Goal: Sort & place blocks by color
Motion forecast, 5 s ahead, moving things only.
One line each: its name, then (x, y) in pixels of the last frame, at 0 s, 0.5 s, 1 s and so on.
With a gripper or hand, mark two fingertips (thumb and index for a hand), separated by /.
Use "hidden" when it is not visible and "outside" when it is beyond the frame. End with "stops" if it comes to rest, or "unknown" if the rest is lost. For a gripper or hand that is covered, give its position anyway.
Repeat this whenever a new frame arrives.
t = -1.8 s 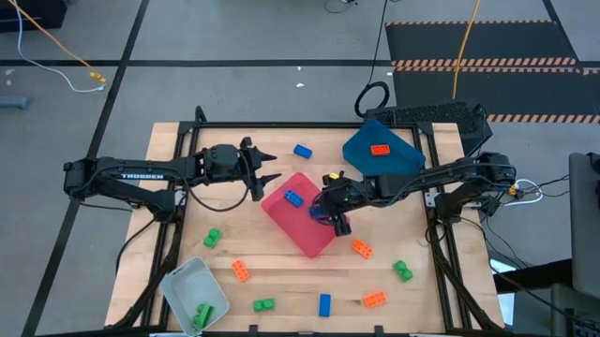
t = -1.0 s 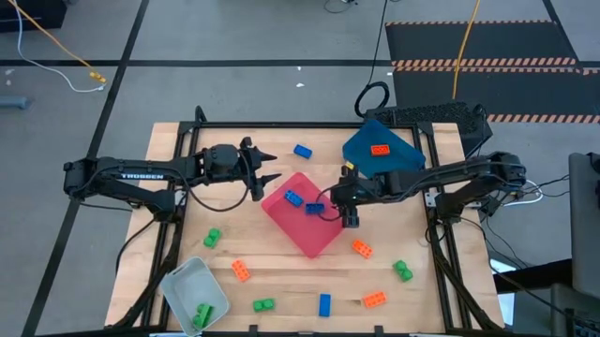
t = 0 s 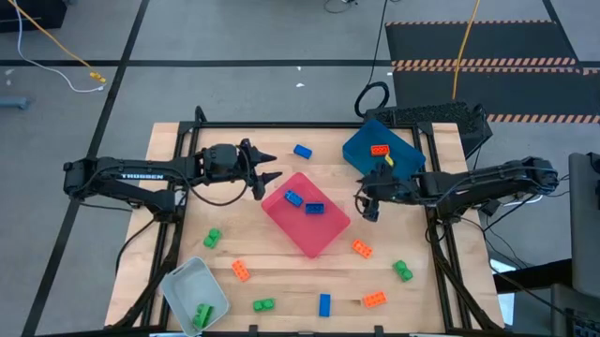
robot's left gripper: (277, 159)/(283, 173) (275, 160)/(281, 172) (265, 169)/(272, 181) (207, 187)/(221, 195) (203, 220)/(215, 230) (202, 231)/(215, 241) (200, 234)/(212, 243) (209, 238)/(220, 246) (217, 239)/(223, 244) (227, 230)/(232, 237) (206, 261)/(209, 269)
robot's right gripper: (352, 194)/(356, 181) (346, 176)/(352, 164) (346, 178)/(352, 166) (346, 174)/(353, 161) (346, 168)/(352, 156) stops

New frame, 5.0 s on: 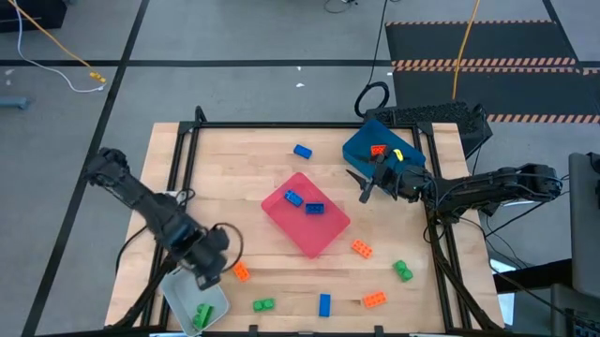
orange block: (241, 271) (241, 271) (241, 271) (241, 271) (241, 271) hidden hidden hidden hidden (308, 172) (328, 160)
robot's left gripper: (206, 261)/(209, 269) (185, 279)/(189, 287) (188, 264)/(198, 285) (218, 248)/(222, 263) (241, 249)/(233, 263) (246, 260)/(235, 273) (245, 262)/(235, 273) (251, 249)/(247, 257) (272, 229)/(270, 238) (303, 159)/(303, 168) (329, 159)/(328, 168)

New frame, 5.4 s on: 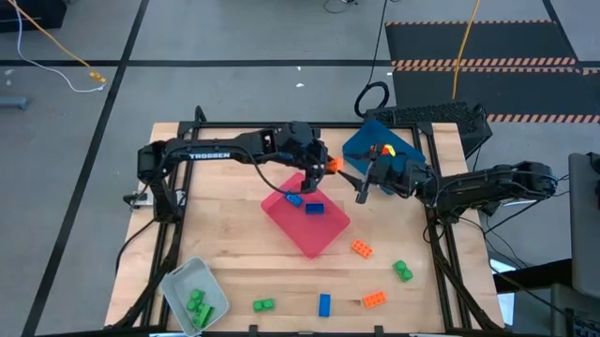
orange block: (334, 165) (335, 169) (337, 168) (359, 153) (367, 147) (358, 152) stops
human hand: outside outside outside outside outside outside (253, 335)/(251, 326) (263, 335)/(264, 317) (271, 335)/(273, 319) (278, 335)/(281, 322) (279, 335)/(281, 320)
robot's left gripper: (335, 163)/(334, 172) (338, 172)/(336, 181) (337, 162)/(336, 179) (298, 126)/(304, 141) (288, 130)/(293, 139) (293, 118)/(297, 128) (282, 119)/(285, 128) (287, 131)/(288, 140) (301, 142)/(300, 151) stops
robot's right gripper: (338, 168)/(344, 153) (329, 174)/(334, 157) (331, 168)/(334, 160) (358, 142)/(364, 137) (367, 138)/(375, 132) (364, 138)/(378, 129) (350, 149)/(361, 137) (348, 156)/(358, 143) (344, 170)/(352, 155) stops

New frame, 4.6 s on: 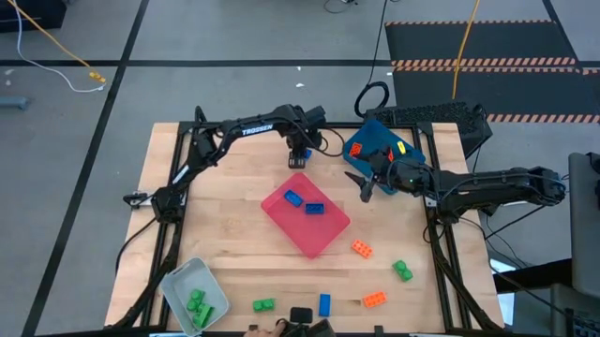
human hand: (279, 335)/(283, 322) (278, 335)/(280, 319) (276, 334)/(277, 314) (278, 333)/(281, 315) (274, 334)/(276, 319) (269, 335)/(269, 322) (269, 335)/(269, 320) (270, 335)/(270, 318) (271, 335)/(271, 318) (273, 335)/(273, 317) (278, 335)/(279, 317)
robot's left gripper: (301, 149)/(300, 158) (301, 146)/(301, 155) (297, 142)/(298, 157) (300, 147)/(299, 161) (300, 146)/(298, 160) (287, 155)/(286, 166) (287, 153)/(287, 163) (290, 148)/(292, 165) (286, 147)/(287, 166) (295, 146)/(298, 164) (302, 144)/(308, 162)

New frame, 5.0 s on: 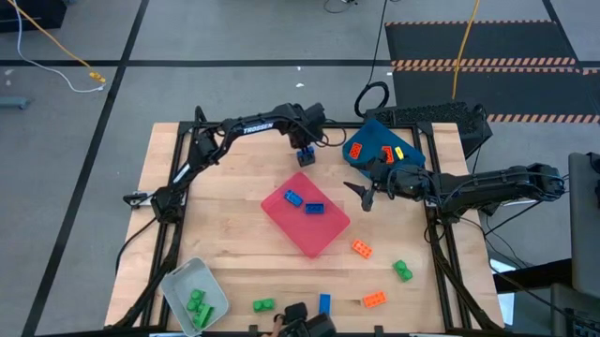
blue block: (305, 153) (304, 153) hidden hidden hidden hidden hidden (294, 213) stops
robot's left gripper: (302, 144)/(308, 162) (307, 144)/(311, 155) (304, 149)/(306, 156) (303, 151)/(304, 156) (303, 147)/(304, 152) (308, 177)/(308, 183) (307, 203)/(306, 210) (303, 195)/(302, 213) (311, 150)/(312, 170) (311, 125)/(316, 140) (291, 121)/(295, 138)
robot's right gripper: (344, 180)/(351, 164) (344, 180)/(351, 164) (344, 180)/(351, 164) (344, 181)/(351, 164) (344, 181)/(351, 164) (344, 181)/(351, 164) (346, 183)/(352, 166) (347, 182)/(353, 165) (349, 187)/(355, 172) (351, 195)/(356, 179) (353, 198)/(358, 183)

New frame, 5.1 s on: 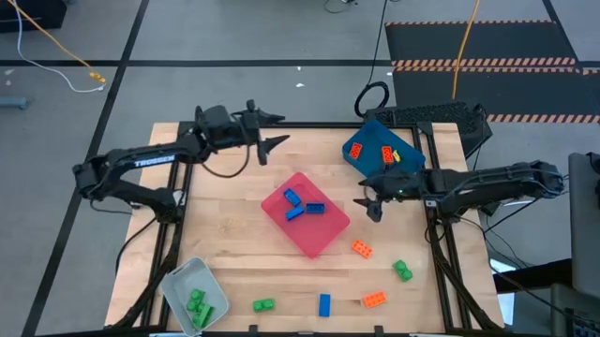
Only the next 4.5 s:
orange block: (362, 248) (362, 248) hidden hidden hidden hidden hidden hidden hidden (393, 171)
robot's left gripper: (286, 119)/(290, 136) (276, 114)/(281, 132) stops
robot's right gripper: (353, 200)/(358, 184) (356, 231)/(362, 215) (361, 252)/(369, 237) (363, 255)/(370, 239) (366, 248)/(369, 241) (389, 212)/(393, 206) (398, 173)/(403, 168) (397, 176)/(409, 164) (384, 190)/(398, 176) (383, 237)/(397, 226)

